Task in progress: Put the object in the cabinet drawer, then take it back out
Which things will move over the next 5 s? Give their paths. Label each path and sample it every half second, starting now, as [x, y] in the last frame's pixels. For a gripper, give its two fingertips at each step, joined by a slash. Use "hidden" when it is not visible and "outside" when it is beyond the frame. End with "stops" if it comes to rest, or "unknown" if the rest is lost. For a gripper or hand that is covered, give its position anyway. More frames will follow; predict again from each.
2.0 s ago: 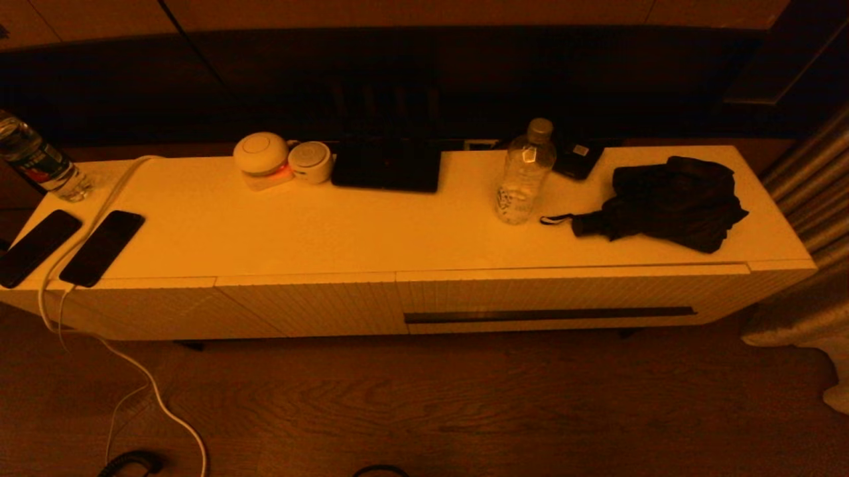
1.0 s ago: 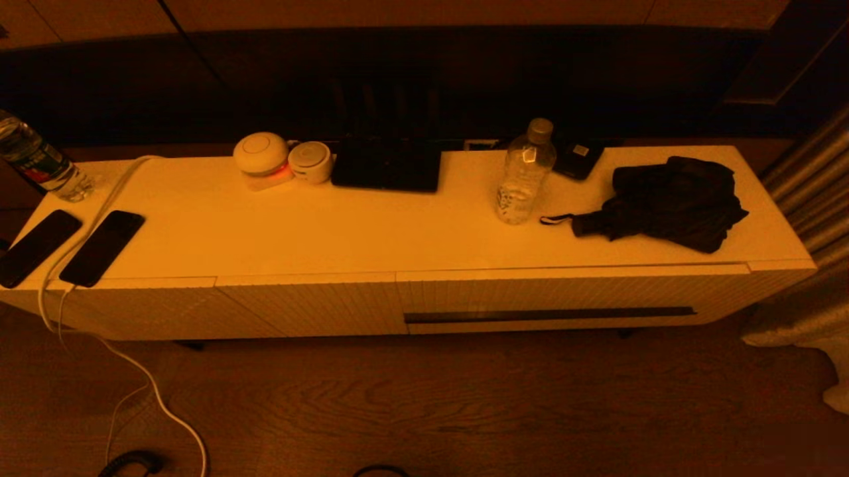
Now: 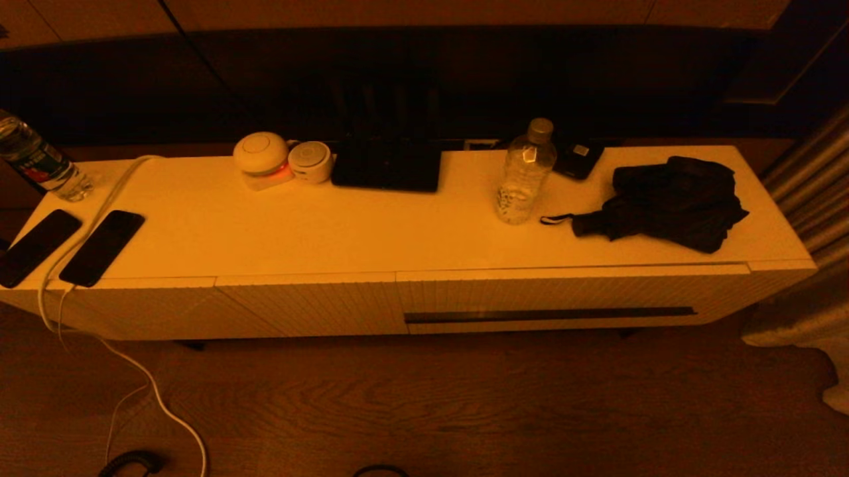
robot's right gripper: outside [818, 393]/[819, 391] [721, 420]/[720, 418] [635, 394]/[634, 392] [603, 386]/[603, 385] [592, 381]/[592, 379] [588, 381]/[588, 366] [591, 398]/[592, 354] [595, 412]/[591, 355] [589, 403]/[585, 344] [578, 392]/[578, 334]

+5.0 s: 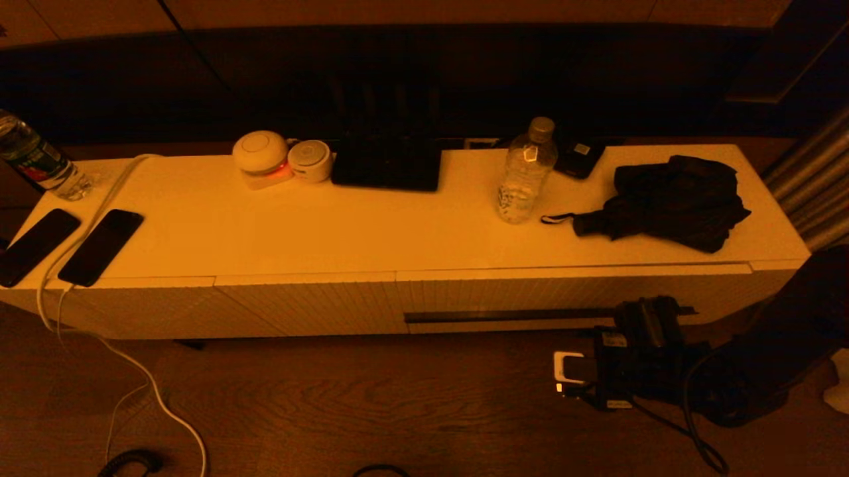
robot's right gripper: [578, 392]/[578, 334] [572, 386]/[573, 330] [566, 380]/[569, 324] [563, 375]/[566, 321] [562, 376]/[565, 322] [556, 371]/[561, 318] [551, 366]/[556, 314] [548, 364]/[554, 313] [546, 363]/[552, 312] [552, 377]/[556, 325] [563, 407]/[564, 350]

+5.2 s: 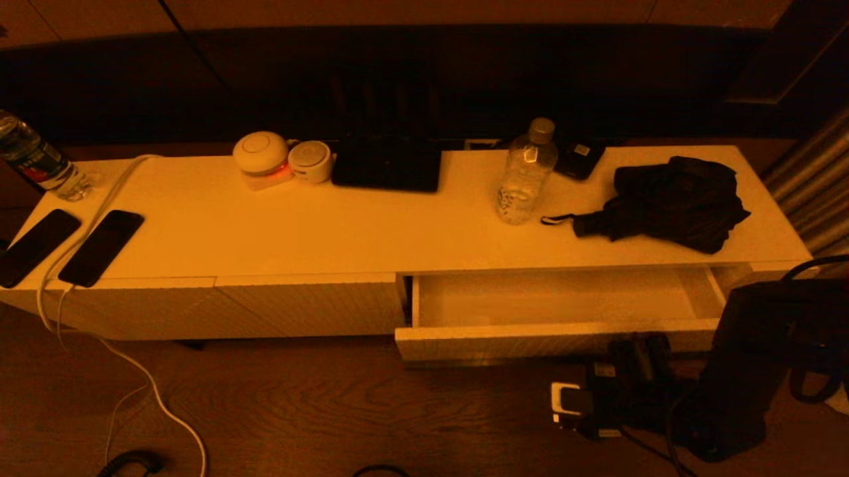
white drawer with dark handle: [574, 314] [576, 317] [577, 318] [577, 318] [577, 318] [577, 318] [577, 318] [578, 321] [579, 326] [581, 330] [584, 345]
robot's right gripper: [574, 429]/[572, 369] [594, 448]/[591, 380] [621, 406]/[623, 367] [662, 386]/[662, 384] [621, 350]/[622, 349] [590, 316]/[592, 315] [579, 306]/[580, 305] [579, 309]/[580, 308] [591, 337]/[592, 337] [605, 368]/[606, 367] [612, 402]/[614, 402]

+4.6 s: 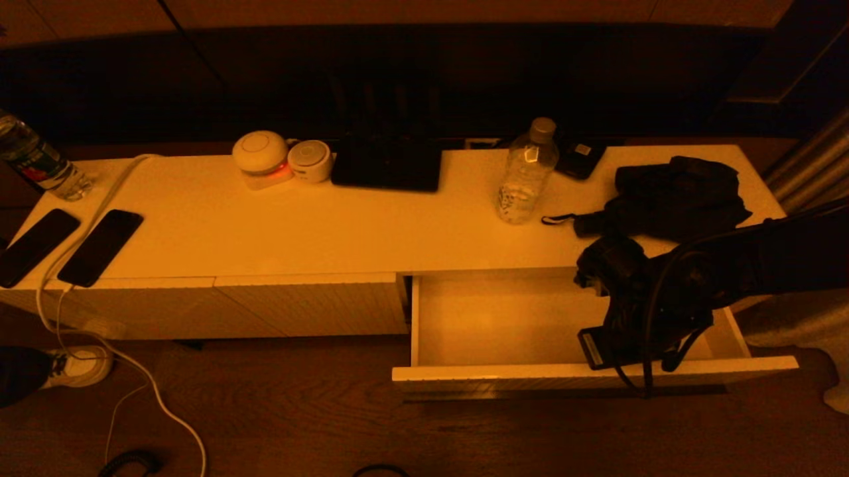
white drawer with dark handle: [581, 331] [585, 347] stops
robot's right gripper: [606, 374]/[608, 374] [614, 408]/[615, 407] [613, 408]/[614, 407] [620, 321]/[621, 321] [694, 273]/[695, 272] [704, 256]/[704, 254] [677, 256]/[677, 254] [671, 253]/[671, 252] [670, 273]/[665, 237] [674, 272]/[665, 215] [657, 249]/[650, 189]

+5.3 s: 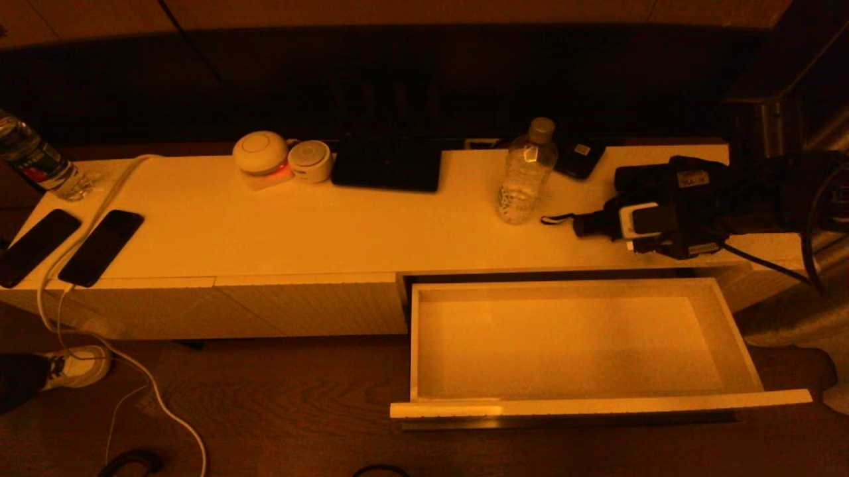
black folded umbrella: [661, 205] [661, 205] [661, 205] [661, 205] [661, 204] [676, 205] [699, 225] [704, 253] [700, 279] [695, 295] [684, 300]
robot's right gripper: [651, 246]/[645, 186] [643, 241]/[637, 181] [635, 240]/[632, 182] [632, 236]/[633, 180] [632, 221]/[634, 196] [650, 220]/[652, 195] [686, 233]/[689, 207] [690, 276]/[695, 249] [683, 292]/[689, 264] [682, 305]/[689, 279] [667, 300]/[675, 277]

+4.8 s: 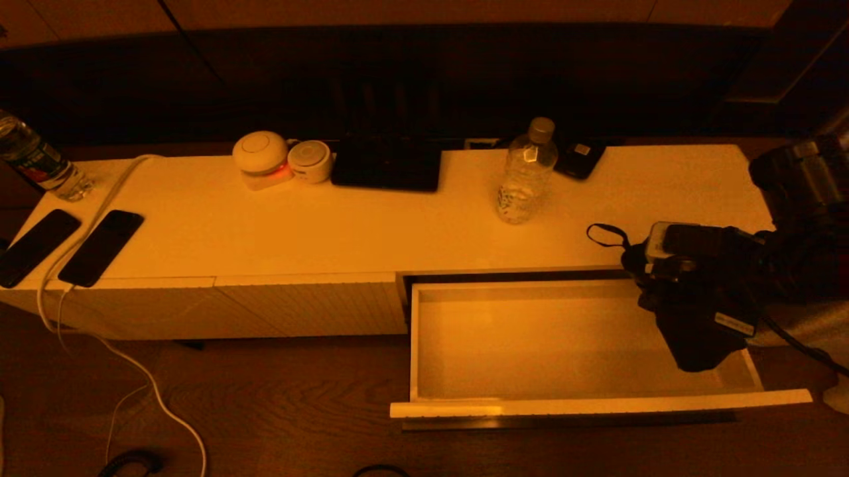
black folded umbrella: [688, 301] [680, 299] [687, 306] [668, 319] [649, 333] [642, 339] stops
robot's right gripper: [672, 300]/[679, 276] [662, 299]/[669, 278] [676, 310]/[677, 287] [655, 332]/[655, 310] [643, 346]/[642, 315] [652, 344]/[656, 292] [668, 331]/[696, 269] [645, 276]/[700, 241] [580, 202]/[641, 194] [526, 173]/[591, 170] [497, 172]/[561, 171]

